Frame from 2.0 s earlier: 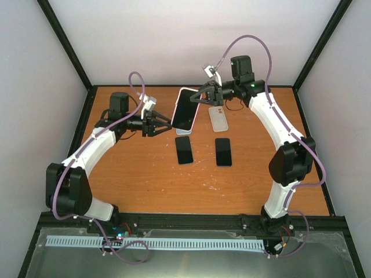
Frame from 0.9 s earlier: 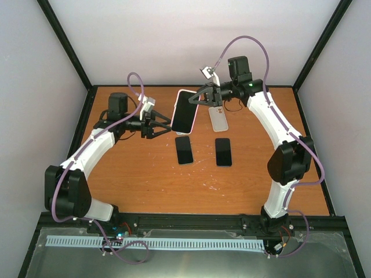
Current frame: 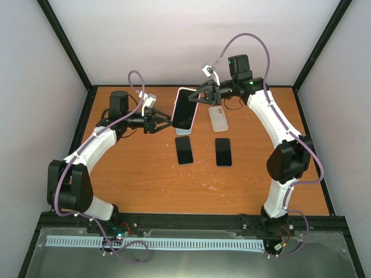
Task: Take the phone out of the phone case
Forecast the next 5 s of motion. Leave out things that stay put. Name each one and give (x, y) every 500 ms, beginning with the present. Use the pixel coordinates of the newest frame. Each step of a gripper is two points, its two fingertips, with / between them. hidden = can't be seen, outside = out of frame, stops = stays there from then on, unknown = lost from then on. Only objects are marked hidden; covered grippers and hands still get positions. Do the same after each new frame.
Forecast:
pink phone case: (185, 108) (179, 106) (175, 104) (170, 106) (160, 101) (158, 102) (157, 104) (156, 105) (154, 105) (152, 106) (143, 113)
black smartphone: (185, 109) (179, 107) (175, 105) (170, 105) (160, 100) (158, 101) (157, 102) (156, 103) (154, 103) (153, 104) (154, 86)
robot's left gripper: (171, 119)/(172, 123) (173, 112)/(174, 115) (171, 112)/(171, 113) (163, 113)/(163, 113) (156, 109)/(156, 108) (154, 108)/(154, 107) (154, 108)/(154, 107) (153, 108)/(153, 107) (151, 108)/(151, 106) (149, 112)/(150, 110) (141, 120)/(142, 119)
robot's right gripper: (188, 99)/(188, 98) (181, 96)/(181, 96) (177, 92)/(176, 92) (180, 80)/(184, 75) (164, 98)/(170, 88) (156, 112)/(159, 101) (154, 113)/(157, 103) (154, 111)/(155, 102) (152, 106)/(152, 104) (153, 103)/(153, 102) (160, 89)/(161, 88)

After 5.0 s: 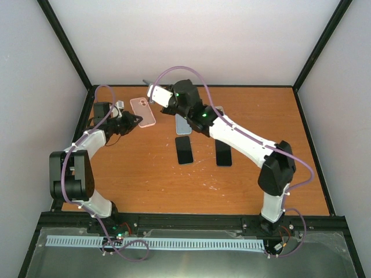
pink phone case: (143, 112) (148, 115) (153, 118) (152, 121) stops
black smartphone: (153, 86) (169, 84) (182, 89) (182, 89) (180, 88) (173, 91) (166, 93) (161, 92) (157, 92) (154, 95) (151, 108)
robot's left gripper: (141, 120)/(142, 119) (146, 121)/(147, 120) (149, 125)/(150, 125) (146, 128)/(148, 126) (132, 125)/(143, 118) (132, 92)/(138, 82) (145, 92)/(146, 81) (154, 94)/(155, 88) (154, 92)/(154, 91) (150, 95)/(150, 94) (146, 107)/(146, 106)
robot's right gripper: (159, 91)/(159, 90) (178, 97)/(179, 95) (185, 93)/(185, 92) (185, 93)/(185, 92) (182, 92)/(182, 91) (176, 90)/(177, 89) (162, 98)/(162, 97) (158, 102)/(158, 101) (157, 103)/(157, 100) (161, 111)/(162, 97) (173, 115)/(178, 94)

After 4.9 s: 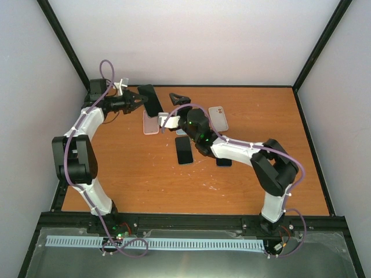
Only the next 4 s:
black smartphone: (151, 101) (151, 126) (151, 147) (151, 151) stops
robot's left gripper: (147, 100)/(147, 99) (148, 124)/(148, 124) (148, 145)/(149, 145) (147, 149)/(148, 149) (146, 150)/(148, 149) (139, 146)/(149, 141) (118, 122)/(132, 120) (90, 121)/(108, 116) (99, 132)/(119, 131)
robot's right gripper: (167, 113)/(171, 94) (185, 120)/(192, 97) (194, 127)/(202, 105) (196, 128)/(205, 106) (197, 127)/(206, 105) (200, 122)/(211, 103) (225, 103)/(244, 94) (250, 118)/(272, 118) (255, 119)/(276, 121)

